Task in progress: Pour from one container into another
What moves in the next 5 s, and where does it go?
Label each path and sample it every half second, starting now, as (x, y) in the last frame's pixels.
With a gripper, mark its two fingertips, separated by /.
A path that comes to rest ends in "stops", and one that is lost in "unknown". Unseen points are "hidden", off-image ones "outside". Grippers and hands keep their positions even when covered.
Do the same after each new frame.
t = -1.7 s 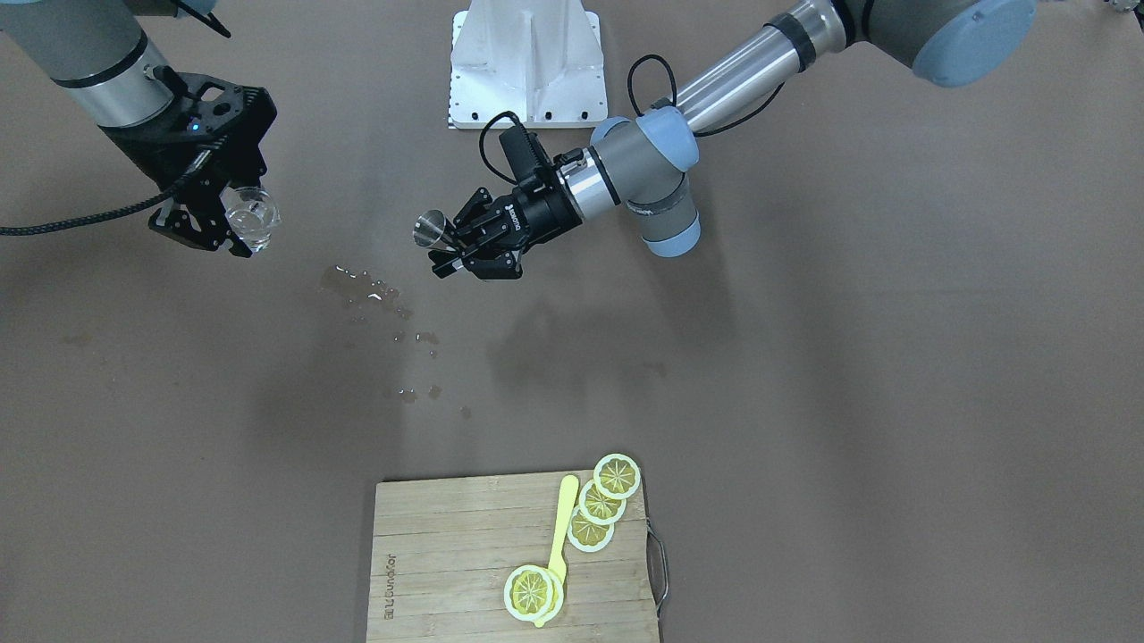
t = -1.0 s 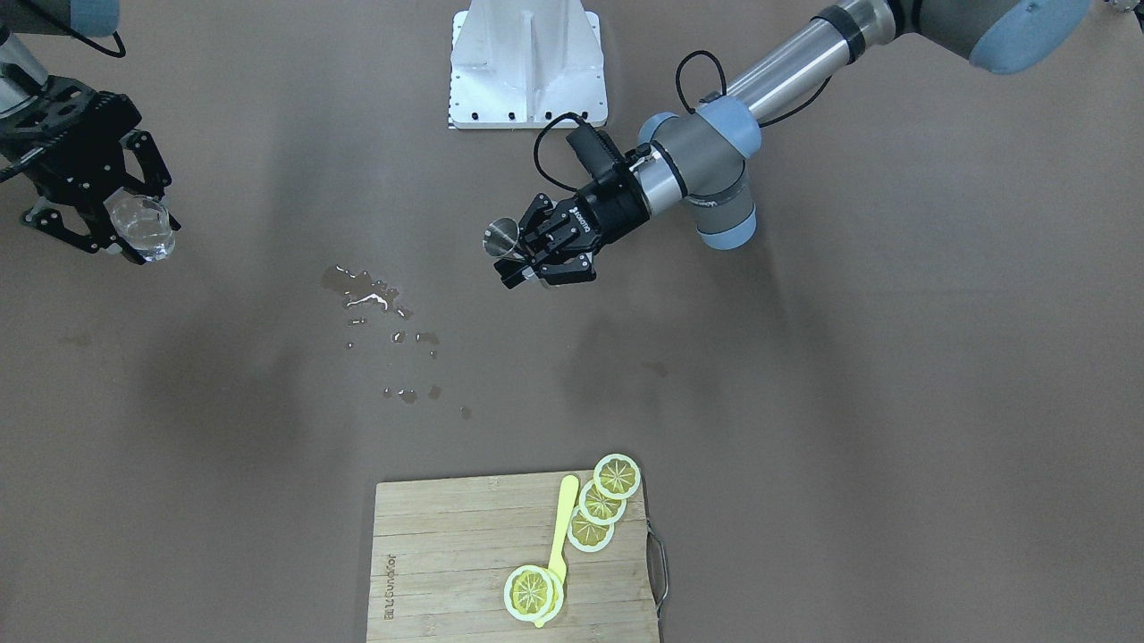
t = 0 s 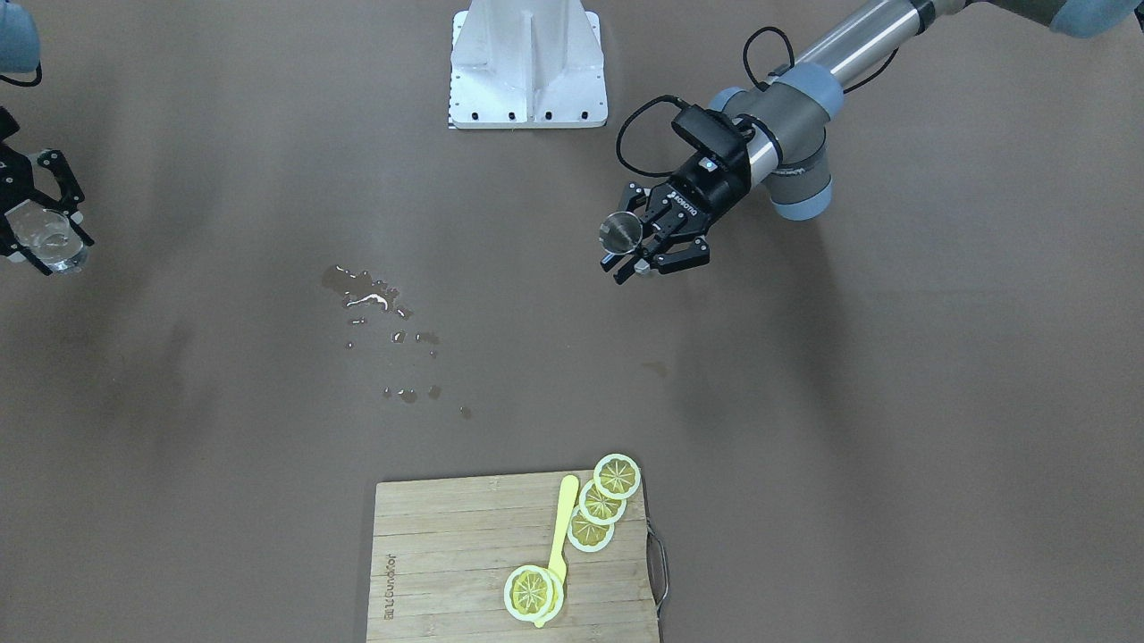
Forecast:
steel jigger: (618, 245) (704, 245) (785, 245) (810, 247) (835, 250) (859, 254) (879, 260) (900, 270) (919, 286) (938, 302) (943, 315)
robot's left gripper: (652, 277)/(640, 267) (729, 281)/(715, 273) (783, 279)/(768, 273) (828, 279)/(812, 275) (849, 281)/(832, 279) (877, 286)/(860, 286) (895, 286)/(878, 288) (908, 295)/(892, 297) (940, 308)/(925, 313) (958, 326)/(944, 332) (966, 342)/(953, 349)
robot's right gripper: (64, 259)/(27, 283) (24, 274)/outside (5, 278)/outside outside (2, 302)/outside (5, 312)/outside (6, 318)/outside (9, 326)/outside (9, 327)/outside (14, 318)/outside (17, 308)/outside

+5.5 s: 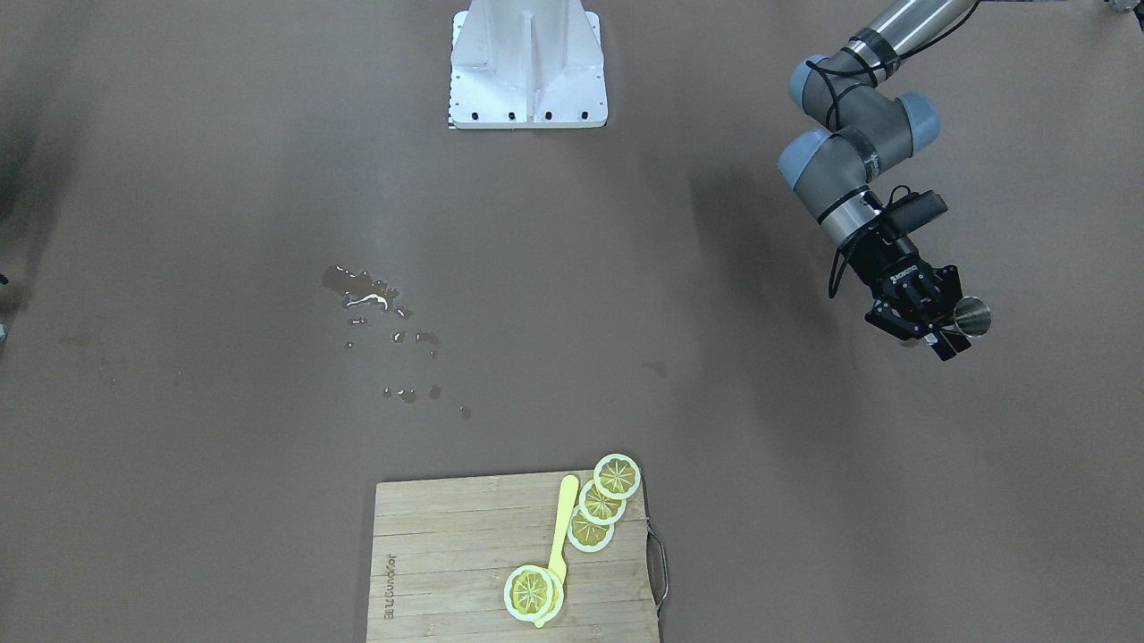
robot's left gripper: (964, 351)/(953, 358) (961, 352)/(950, 360) (964, 355)/(954, 362) (970, 356)/(961, 364) (974, 357)/(963, 365) (975, 354)/(957, 368) (976, 352)/(953, 369) (979, 340)/(940, 370) (980, 332)/(935, 365) (992, 320)/(945, 353) (1010, 296)/(958, 331)
robot's right gripper: (9, 289)/outside outside outside outside outside outside outside outside outside outside outside

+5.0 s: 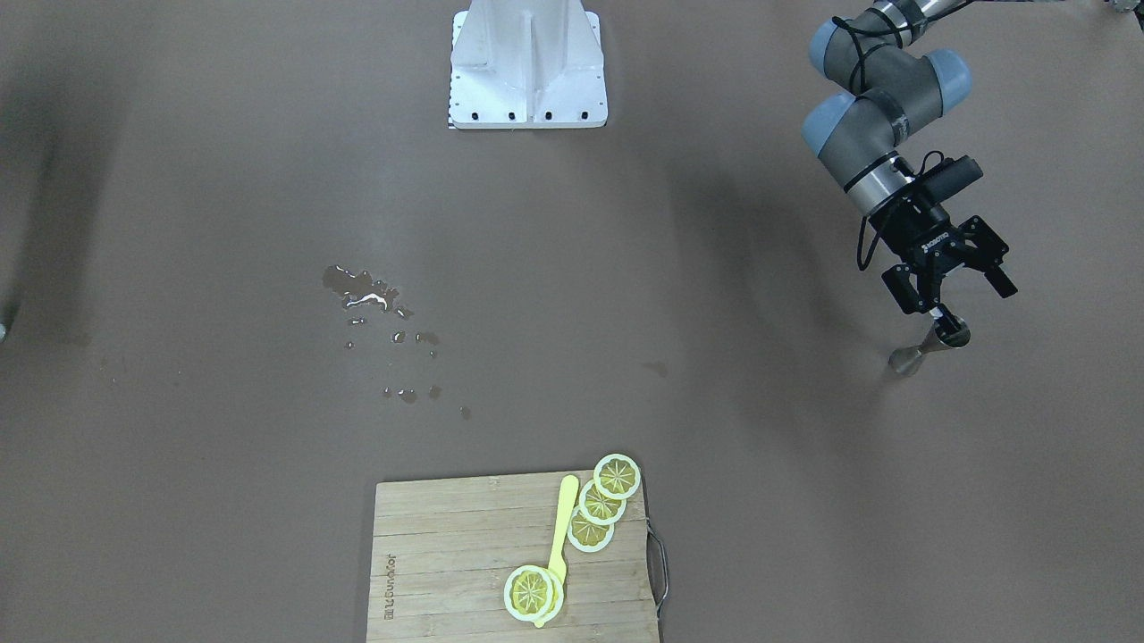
robot's left gripper: (1010, 298)/(958, 332) (1003, 275)/(937, 311) (976, 255)/(897, 286) (851, 277)/(776, 276) (843, 312)/(770, 286) (997, 341)/(915, 299) outside/(1117, 269) outside outside outside outside

